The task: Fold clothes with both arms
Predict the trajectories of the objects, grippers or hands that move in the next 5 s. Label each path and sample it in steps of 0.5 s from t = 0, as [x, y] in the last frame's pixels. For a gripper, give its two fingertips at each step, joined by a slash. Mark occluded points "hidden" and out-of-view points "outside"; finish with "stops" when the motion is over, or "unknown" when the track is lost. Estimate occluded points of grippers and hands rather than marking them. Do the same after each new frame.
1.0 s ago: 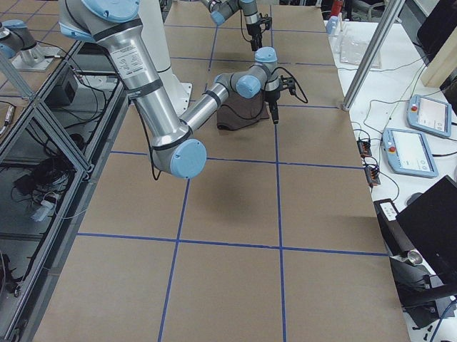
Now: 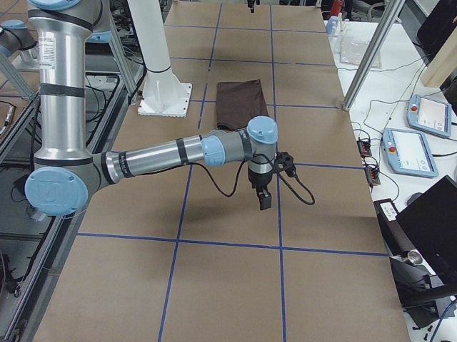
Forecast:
robot's left gripper: [258, 8]/[253, 15] outside/[251, 4] outside/[244, 2] outside/[243, 1] outside outside outside/[247, 1] stops
robot's right gripper: [257, 185]/[265, 205] [239, 213]/[242, 236] [233, 216]/[233, 240] [236, 215]/[235, 239] [237, 214]/[235, 238] [237, 214]/[236, 238] stops

